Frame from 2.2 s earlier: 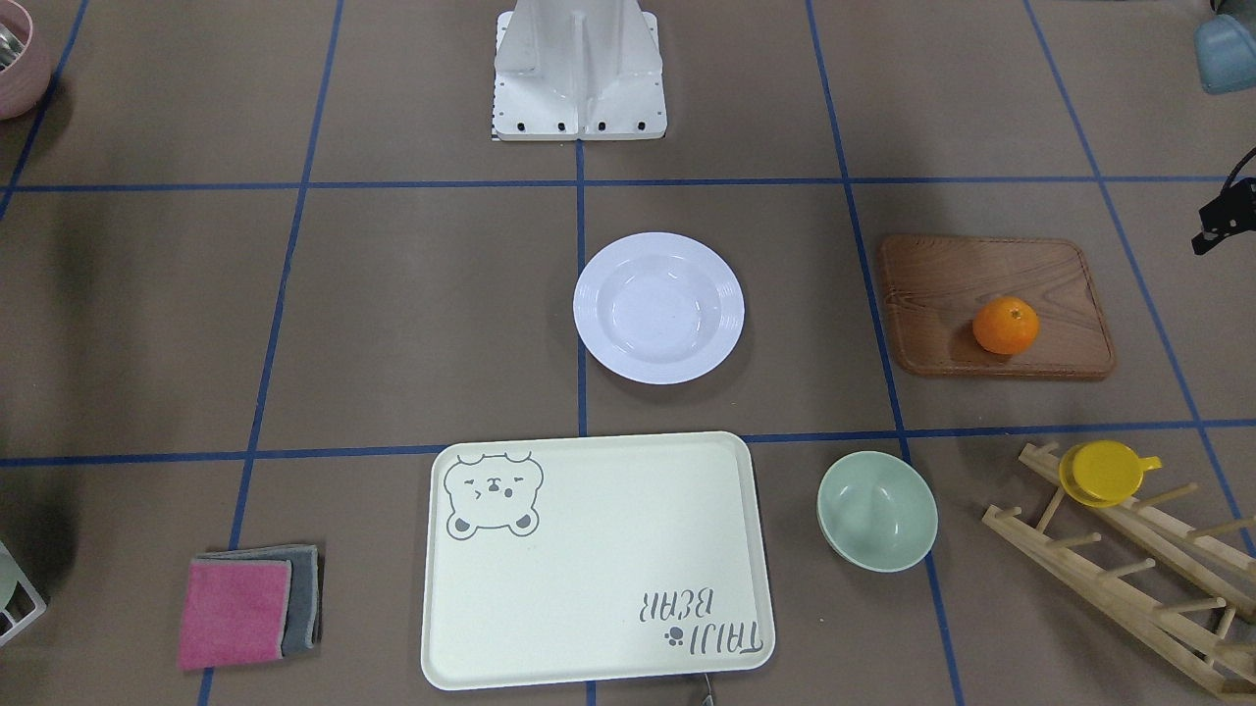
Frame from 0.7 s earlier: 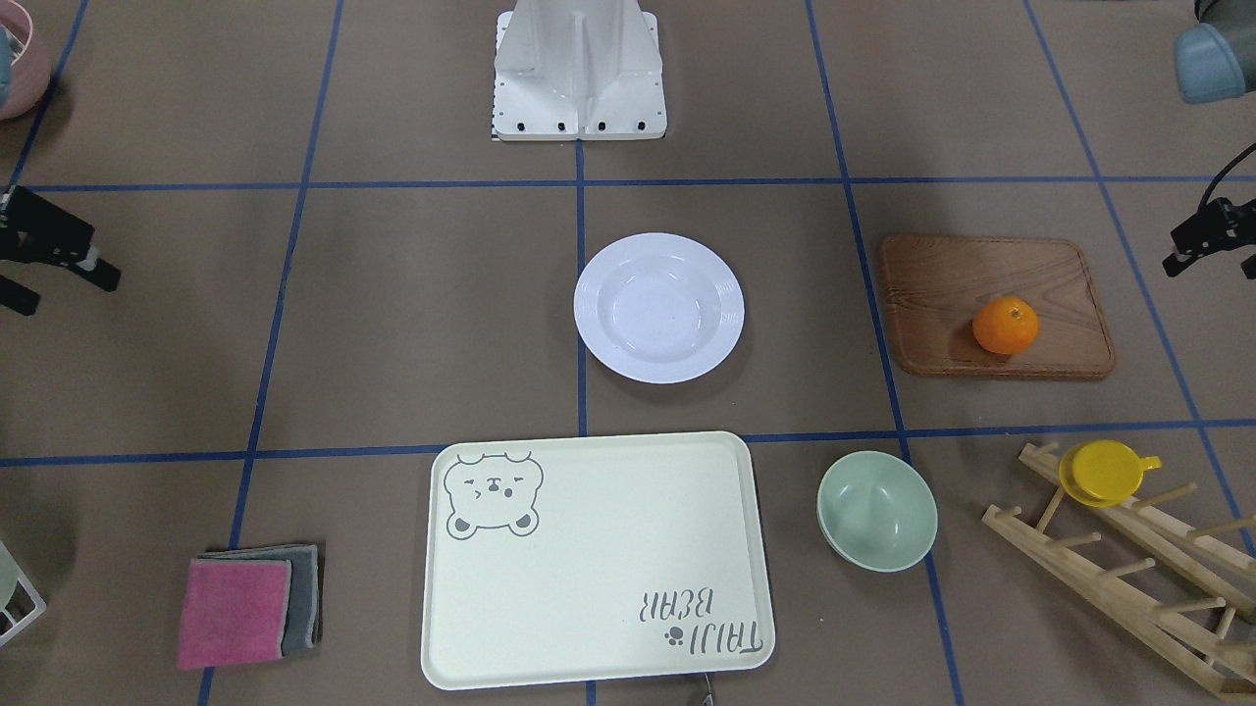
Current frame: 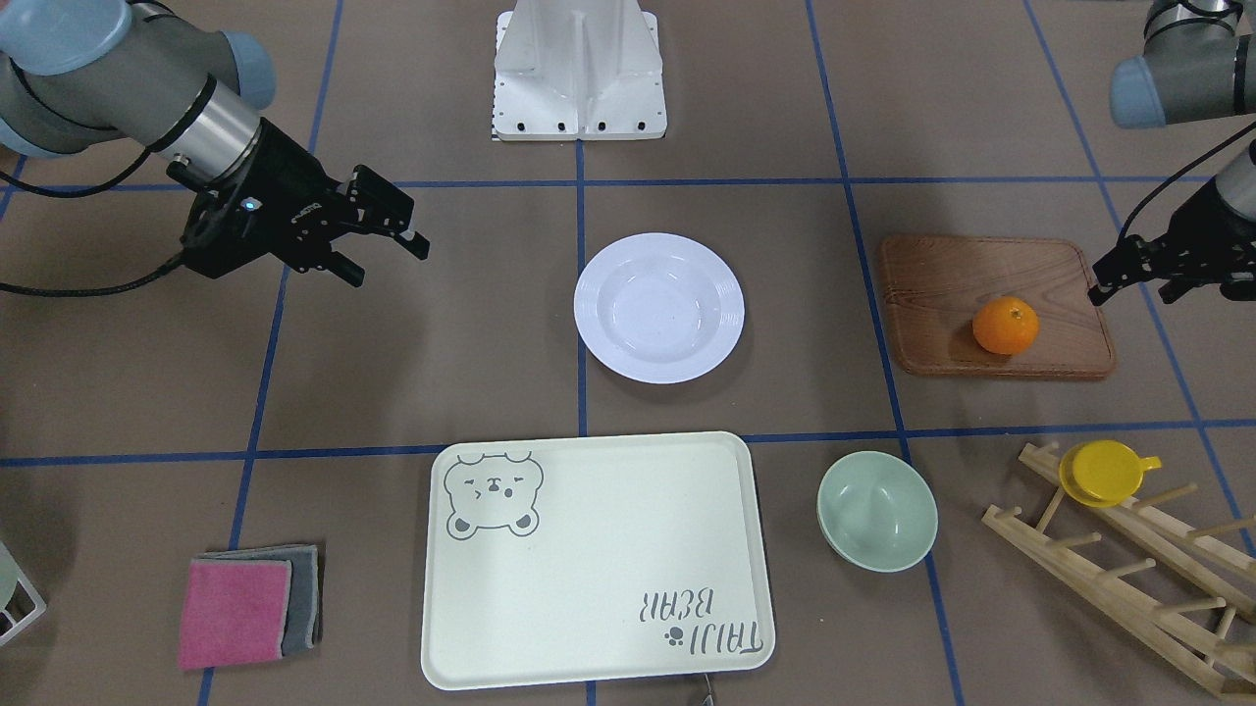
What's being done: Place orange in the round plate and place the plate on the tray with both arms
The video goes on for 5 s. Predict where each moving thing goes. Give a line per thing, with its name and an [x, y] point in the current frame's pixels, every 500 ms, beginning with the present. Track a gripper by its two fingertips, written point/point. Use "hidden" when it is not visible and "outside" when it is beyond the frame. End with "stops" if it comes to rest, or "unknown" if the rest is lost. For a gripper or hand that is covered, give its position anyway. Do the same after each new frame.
orange: [1005, 326] [1005, 326] [1001, 327] [997, 328] [993, 329] [925, 321] [817, 303] [734, 293] [707, 298] [679, 302] [681, 307]
robot's left gripper: [1163, 298]/[1096, 299] [1077, 308]/[1016, 313] [1050, 317]/[990, 324] [1037, 325]/[977, 333] [1019, 333]/[965, 340] [974, 328]/[924, 335] [836, 304]/[786, 315] [737, 290]/[687, 302] [723, 291]/[666, 305] [741, 284]/[678, 297] [772, 280]/[707, 289]
robot's right gripper: [427, 253]/[367, 280] [502, 235]/[444, 262] [531, 225]/[474, 254] [538, 221]/[482, 249] [541, 219]/[485, 249] [561, 243]/[511, 271] [581, 266]/[535, 292] [598, 278]/[552, 302] [600, 277]/[555, 299] [608, 278]/[563, 298] [630, 282]/[586, 302]

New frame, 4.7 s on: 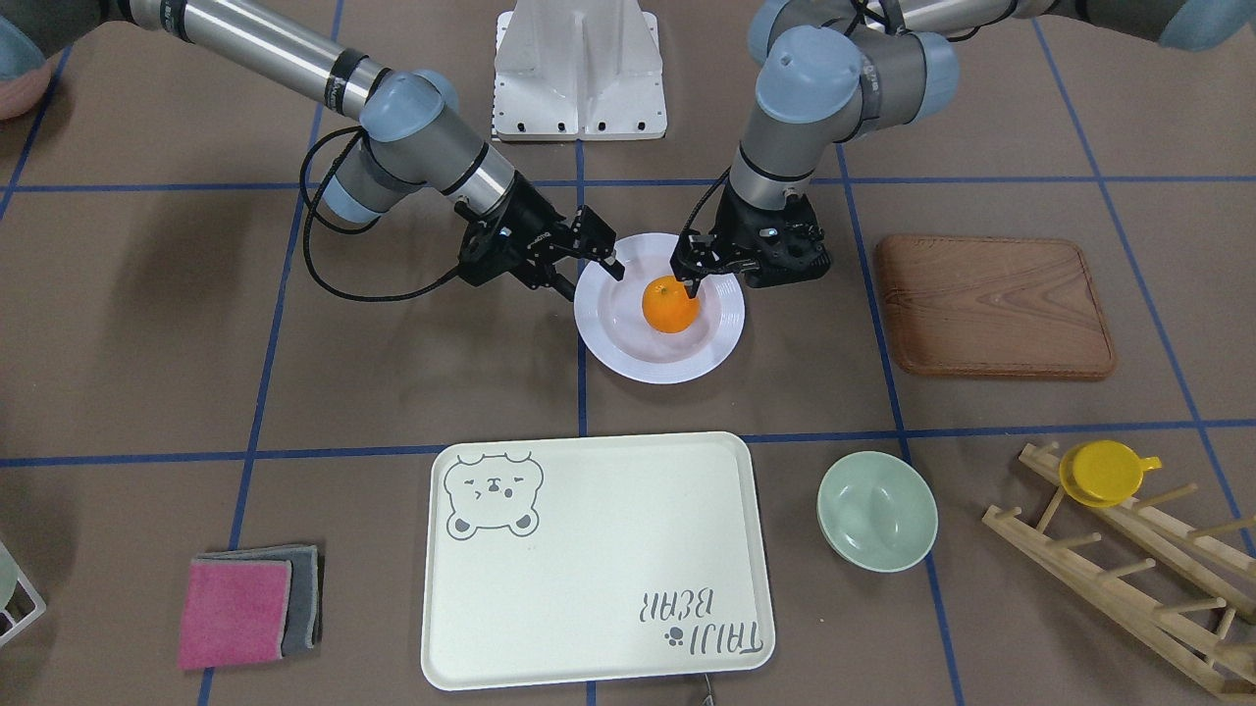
orange: [669, 304] [688, 309] [708, 313] [730, 316] [742, 338] [710, 423] [672, 472] [634, 521] [608, 551] [603, 550] [597, 549]
round white plate: [657, 308] [669, 308] [685, 308] [705, 308] [714, 326] [681, 405] [645, 453] [609, 500] [587, 529] stops
robot's left gripper: [757, 281]/[693, 291] [778, 281]/[714, 290] [811, 287]/[746, 295] [851, 292]/[784, 299] [974, 312]/[899, 309] [1072, 330]/[991, 320] [1082, 333]/[1000, 324] [1085, 333]/[1003, 324] [1093, 335]/[1010, 326] [1114, 343]/[1030, 333] [1226, 329]/[1140, 315]
robot's right gripper: [618, 276]/[574, 297] [632, 284]/[589, 303] [638, 282]/[615, 293] [645, 279]/[643, 280] [647, 288]/[645, 289] [595, 376]/[594, 376] [563, 436]/[562, 436] [546, 458]/[542, 457] [551, 449]/[509, 437] [475, 371]/[396, 374] [208, 406]/[100, 415]

